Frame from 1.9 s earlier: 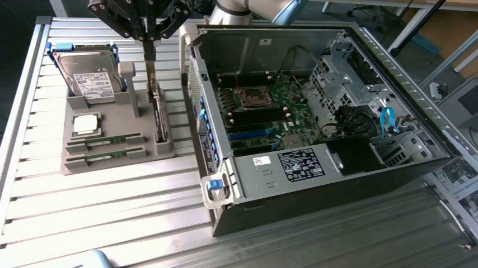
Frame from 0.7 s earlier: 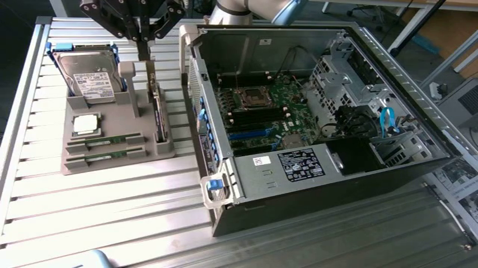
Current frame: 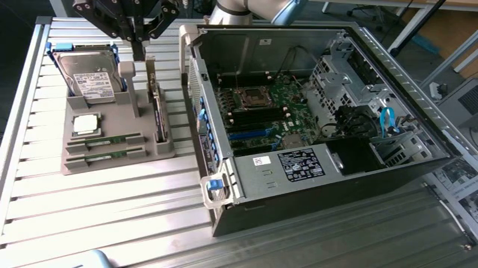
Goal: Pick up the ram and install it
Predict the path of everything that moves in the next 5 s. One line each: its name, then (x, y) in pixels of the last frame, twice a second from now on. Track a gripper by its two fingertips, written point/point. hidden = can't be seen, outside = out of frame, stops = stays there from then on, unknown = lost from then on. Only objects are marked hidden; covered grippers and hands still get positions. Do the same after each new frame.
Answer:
gripper: (141, 57)/(141, 57) (138, 57)/(137, 57) (134, 57)/(134, 57) (131, 57)/(131, 57) (128, 57)/(128, 57) (124, 57)/(124, 57) (121, 57)/(121, 57) (117, 57)/(117, 57) (113, 57)/(113, 57) (110, 58)/(110, 58) (108, 58)/(108, 58)

